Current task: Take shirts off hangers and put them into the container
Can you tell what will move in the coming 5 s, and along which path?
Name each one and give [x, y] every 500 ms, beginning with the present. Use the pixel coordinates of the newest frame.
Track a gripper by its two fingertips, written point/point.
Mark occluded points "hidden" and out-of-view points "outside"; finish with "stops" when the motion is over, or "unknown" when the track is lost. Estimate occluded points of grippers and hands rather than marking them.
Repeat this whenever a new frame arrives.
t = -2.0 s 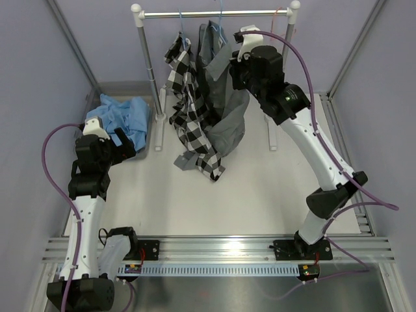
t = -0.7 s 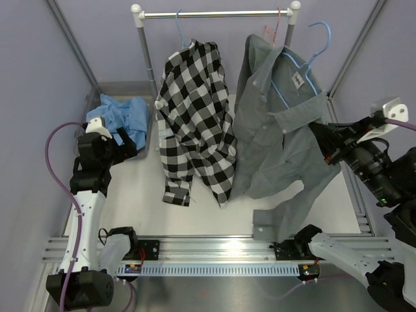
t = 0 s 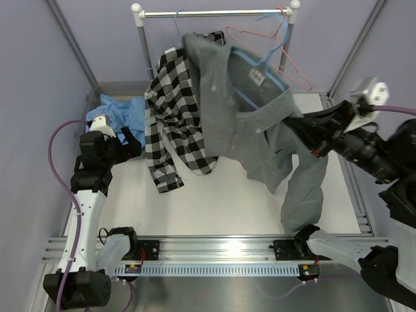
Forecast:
gray shirt: [263, 123] [231, 178] [228, 186] [228, 186] [228, 185] [229, 185] [229, 184] [231, 184] [231, 184] [232, 183] [235, 180]
black and white checkered shirt: [181, 111] [186, 104] stops
blue wire hanger: [255, 72] [206, 137] [200, 147] [199, 146] [199, 146] [202, 144] [206, 143] [211, 142] [210, 142] [206, 147] [204, 149]
robot's left gripper: [118, 150]/[140, 143] [122, 126]/[146, 129] [174, 127]/[195, 131] [195, 121]/[209, 124] [201, 122]/[201, 122] [201, 123]/[201, 123] [205, 122]/[206, 122] [208, 122]/[209, 122] [207, 122]/[207, 122] [196, 127]/[197, 127] [182, 131]/[182, 131]
robot's right gripper: [283, 115]/[284, 115] [238, 161]/[238, 160] [229, 159]/[230, 159] [228, 160]/[229, 159] [228, 158]/[228, 158] [229, 160]/[242, 146] [238, 146]/[257, 140] [225, 149]/[244, 148] [227, 147]/[231, 147] [247, 143]/[247, 143] [263, 142]/[263, 142]

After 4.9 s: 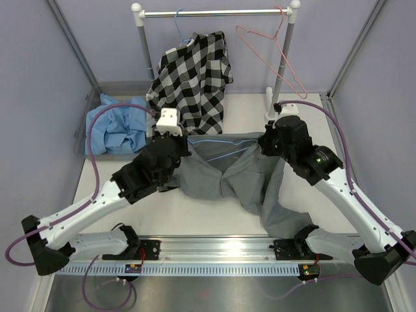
gray shirt: [235, 179] [234, 182] [229, 186] [228, 190] [222, 195] [222, 195] [222, 195] [222, 195] [222, 195] [217, 194] [217, 194]
blue wire hanger: [205, 148] [202, 152] [224, 153] [213, 161] [211, 160] [210, 161] [220, 159] [221, 162] [233, 155] [260, 119] [257, 74]
robot's left gripper: [185, 131]/[185, 131] [177, 134]/[178, 135] [216, 126]/[216, 126] [207, 136]/[208, 137] [206, 137]/[206, 137] [206, 140]/[206, 140] [216, 136]/[216, 136] [216, 135]/[216, 135] [195, 125]/[216, 142] [152, 137]/[177, 139] [139, 152]/[165, 154]
robot's right gripper: [262, 141]/[262, 141] [259, 151]/[259, 151] [250, 163]/[250, 163] [242, 165]/[248, 163] [248, 155]/[268, 150] [258, 154]/[278, 143] [233, 165]/[243, 151] [236, 163]/[236, 163] [248, 163]/[248, 163] [268, 126]/[268, 126] [263, 76]/[263, 76]

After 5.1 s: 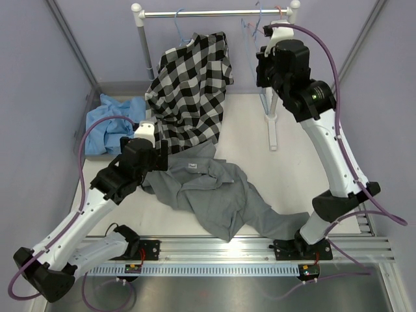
gray shirt: [217, 194] [217, 194] [217, 194] [219, 195] [223, 196] [231, 197] [237, 198] [222, 166] [184, 141] [137, 144] [108, 139]
blue wire hanger: [256, 62] [251, 56] stops
robot's left gripper: [138, 153]/[163, 155] [134, 152]/[160, 154] [134, 152]/[160, 154] [149, 159]/[173, 161] [183, 180]/[205, 185] [205, 192]/[218, 196] [210, 193]/[210, 193] [204, 136]/[204, 136] [126, 103]/[127, 103] [60, 110]/[60, 110] [77, 86]/[77, 86]
robot's right gripper: [260, 68]/[260, 68] [254, 66]/[254, 66] [246, 68]/[257, 67] [263, 97]/[290, 93] [266, 143]/[289, 137] [266, 147]/[289, 141] [266, 148]/[288, 141] [267, 148]/[289, 141] [266, 149]/[288, 142] [262, 150]/[284, 142] [260, 152]/[281, 143]

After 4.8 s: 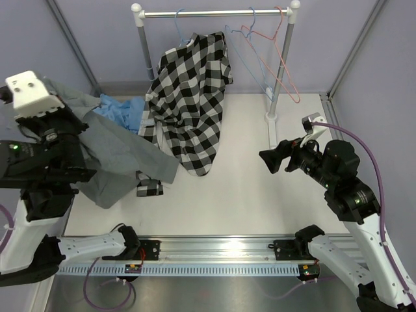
gray shirt: [105, 146] [112, 125] [111, 123] [126, 133] [125, 135] [122, 130] [119, 129] [116, 129] [114, 123] stops
robot's left gripper: [60, 99]/[60, 99] [87, 66]/[87, 66] [71, 52]/[71, 52] [118, 99]/[118, 99] [104, 100]/[126, 93] [144, 139]/[165, 130] [151, 160]/[164, 155] [139, 143]/[140, 143] [100, 100]/[100, 99] [119, 130]/[123, 129] [87, 112]/[110, 99]
robot's right gripper: [261, 152]/[282, 143] [260, 153]/[280, 144] [257, 154]/[277, 145] [255, 154]/[274, 145] [254, 154]/[274, 145] [257, 156]/[276, 146] stops

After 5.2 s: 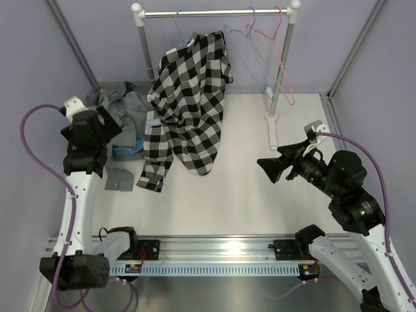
robot's left gripper: [89, 139]/[111, 124] [105, 171]/[124, 159] [111, 169]/[111, 169] [88, 114]/[88, 114] [113, 114]/[113, 114] [116, 124]/[125, 119] [103, 87]/[124, 79] [155, 80]/[177, 83] [157, 79]/[175, 82] [175, 84]/[175, 84] [166, 74]/[166, 75]

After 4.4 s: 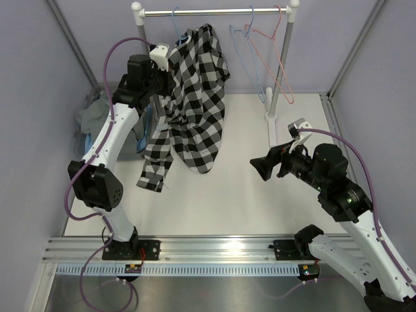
black and white checkered shirt: [192, 106] [189, 111] [186, 117] [191, 142] [199, 151] [200, 152] [200, 152] [201, 153] [201, 153] [200, 154] [203, 156]
blue wire hanger: [185, 51] [183, 58] [180, 65] [193, 107] [216, 129] [218, 132] [220, 135] stops
robot's left gripper: [174, 84]/[174, 84] [168, 76]/[168, 76] [169, 101]/[170, 101] [183, 150]/[184, 150] [197, 163]/[197, 163] [195, 164]/[195, 165] [193, 164]/[196, 166] [183, 148]/[200, 158] [197, 147]/[210, 152] [206, 148]/[209, 149] [202, 146]/[203, 147]
robot's right gripper: [251, 160]/[271, 149] [251, 160]/[270, 149] [252, 160]/[271, 149] [245, 157]/[263, 144] [217, 129]/[237, 117] [206, 118]/[218, 112] [211, 118]/[211, 118] [219, 125]/[219, 125] [220, 122]/[220, 122] [220, 122]/[220, 122] [225, 122]/[225, 122]

